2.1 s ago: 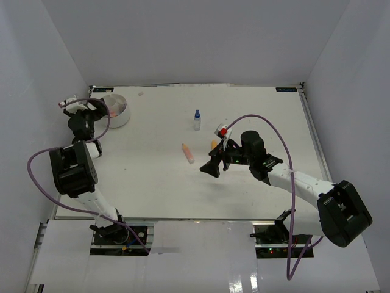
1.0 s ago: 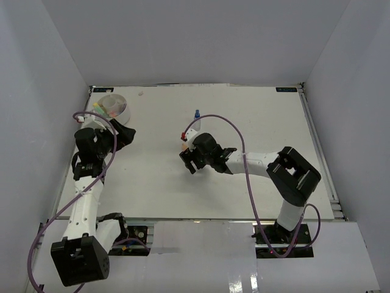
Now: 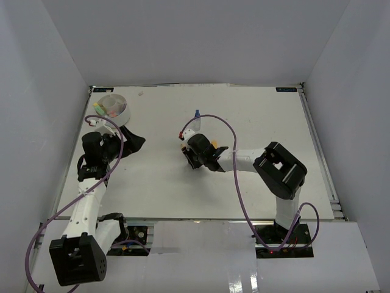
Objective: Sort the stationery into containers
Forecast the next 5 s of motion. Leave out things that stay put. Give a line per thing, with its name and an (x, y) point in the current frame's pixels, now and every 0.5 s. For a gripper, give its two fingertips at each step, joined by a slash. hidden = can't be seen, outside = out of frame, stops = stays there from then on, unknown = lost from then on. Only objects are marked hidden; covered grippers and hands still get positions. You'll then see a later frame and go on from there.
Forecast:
orange highlighter body: (187, 153) (189, 153) (183, 147) (186, 145) (188, 145) (190, 146) (193, 150) (195, 152) (195, 152) (202, 151) (220, 148)
robot's left gripper: (130, 144)/(144, 139) (144, 146)/(155, 142) (172, 147)/(180, 146) (179, 142)/(186, 141) (186, 141)/(189, 140) (187, 139)/(189, 139) (192, 144)/(193, 146) (195, 147)/(196, 149) (196, 146)/(197, 149) (196, 146)/(198, 152) (188, 135)/(197, 146)
robot's right gripper: (189, 161)/(193, 159) (192, 163)/(196, 161) (186, 158)/(189, 154) (189, 157)/(192, 154) (191, 157)/(195, 154) (189, 163)/(203, 150) (197, 164)/(204, 146) (192, 166)/(195, 150) (189, 162)/(191, 151) (190, 159)/(191, 156) (211, 147)/(213, 145)

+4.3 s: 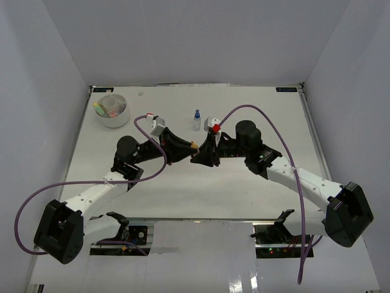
orange highlighter body: (196, 152) (214, 149) (232, 146) (248, 144) (248, 144) (247, 145) stops
robot's left gripper: (197, 148)/(197, 150) (191, 140)/(198, 154) (200, 137)/(214, 140) (209, 142)/(223, 144) (210, 146)/(214, 147) (192, 165)/(196, 169) (184, 158)/(195, 170) (178, 171)/(194, 174) (184, 178)/(198, 175) (189, 175)/(201, 171) (188, 171)/(200, 166)
robot's right gripper: (190, 160)/(190, 156) (202, 153)/(203, 150) (232, 145)/(235, 143) (242, 147)/(245, 146) (242, 148)/(246, 147) (241, 149)/(244, 148) stops

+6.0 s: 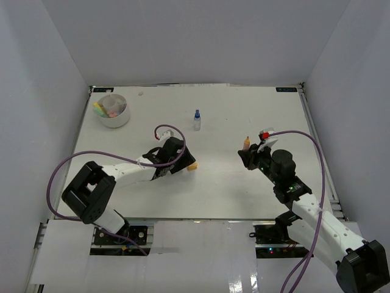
orange highlighter body: (246, 147) (246, 147) (246, 147) (246, 147) (246, 147) (246, 147) (245, 148) (244, 149) (240, 151) (216, 149) (193, 141)
orange highlighter cap: (193, 167) hidden (193, 162) (193, 162) (194, 162) (196, 162) (196, 163) (195, 164) hidden (182, 114) (180, 115)
robot's left gripper: (183, 166)/(194, 160) (191, 172)/(202, 166) (189, 164)/(201, 158) (190, 160)/(200, 155) (192, 159)/(200, 157) (193, 159)/(200, 157) (190, 158)/(201, 160) (192, 159)/(201, 162) (194, 159)/(199, 160) (186, 114)/(191, 114) (177, 114)/(183, 114)
robot's right gripper: (239, 151)/(242, 150) (239, 151)/(242, 150) (239, 151)/(242, 150) (239, 151)/(242, 150) (239, 151)/(242, 150) (239, 151)/(242, 150) (238, 152)/(241, 151) (237, 153)/(240, 152) (234, 156)/(236, 154) (211, 155)/(213, 153) (184, 150)/(186, 148)

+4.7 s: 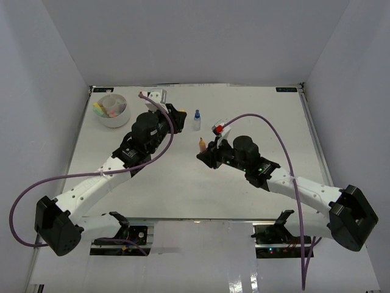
orange highlighter body: (203, 148) (187, 137) (181, 134) (178, 133) (179, 131) (180, 129) (181, 127) (182, 124) (185, 122) (189, 119) (197, 121)
orange highlighter cap: (182, 114) (179, 116) (176, 116) (174, 115) (176, 115) (177, 116) (179, 115) (179, 113) (182, 110) (187, 109) (196, 111)
robot's left gripper: (180, 112)/(185, 112) (177, 115)/(182, 115) (174, 113)/(179, 113) (173, 113)/(179, 113) (175, 114)/(180, 114) (176, 114)/(181, 114) (178, 113)/(183, 114) (179, 110)/(183, 111) (182, 114)/(189, 115) (178, 116)/(191, 119) (176, 113)/(193, 126)
robot's right gripper: (197, 155)/(199, 153) (179, 144)/(182, 143) (175, 143)/(178, 141) (172, 142)/(175, 141) (173, 141)/(175, 139) (174, 138)/(176, 136) (175, 136)/(177, 134) (177, 132)/(179, 130) (179, 127)/(181, 125) (182, 125)/(184, 123) (187, 126)/(189, 124)

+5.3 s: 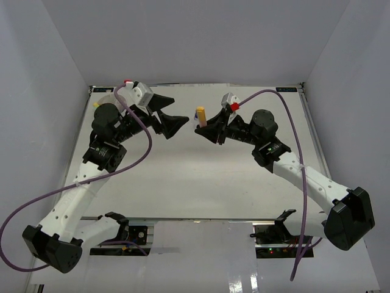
orange highlighter body: (202, 121) (199, 132) (197, 133) (196, 132) (196, 133) (196, 135) (197, 136) (198, 135) (199, 131) (200, 130) (202, 138)
orange highlighter cap: (201, 113) (197, 125) (194, 126) (194, 125) (194, 126) (194, 128) (194, 129) (195, 128) (197, 125) (199, 124) (200, 123)
robot's left gripper: (176, 100)/(189, 117) (189, 109)/(192, 126) (190, 109)/(193, 125) (200, 115)/(202, 125) (203, 118)/(205, 124) (204, 122)/(205, 126) (203, 125)/(204, 129) (205, 124)/(206, 127) (206, 120)/(207, 123) (207, 116)/(208, 120) (213, 125)/(214, 128)
robot's right gripper: (194, 130)/(196, 127) (193, 143)/(194, 139) (192, 145)/(192, 142) (190, 143)/(191, 140) (190, 143)/(190, 140) (190, 145)/(190, 142) (191, 147)/(191, 145) (192, 146)/(192, 143) (193, 141)/(193, 138) (193, 138)/(193, 136) (196, 142)/(195, 134)

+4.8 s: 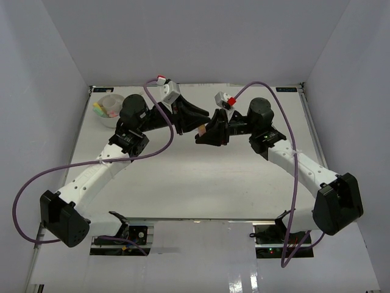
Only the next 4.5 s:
orange highlighter body: (202, 129) (202, 150) (194, 140) hidden (97, 112) (99, 109) (103, 112) (107, 114) hidden hidden
orange highlighter cap: (200, 123) hidden (193, 132) hidden hidden hidden hidden hidden hidden hidden
robot's left gripper: (210, 117)/(211, 121) (213, 134)/(214, 137) (195, 122)/(197, 124) (119, 101)/(123, 100) (83, 100)/(87, 98) (83, 93)/(86, 91) (90, 99)/(93, 98) (96, 100)/(99, 99) (98, 104)/(101, 103) (94, 106)/(105, 101)
robot's right gripper: (195, 139)/(195, 136) (197, 144)/(197, 126) (203, 161)/(206, 145) (209, 155)/(219, 142) stops

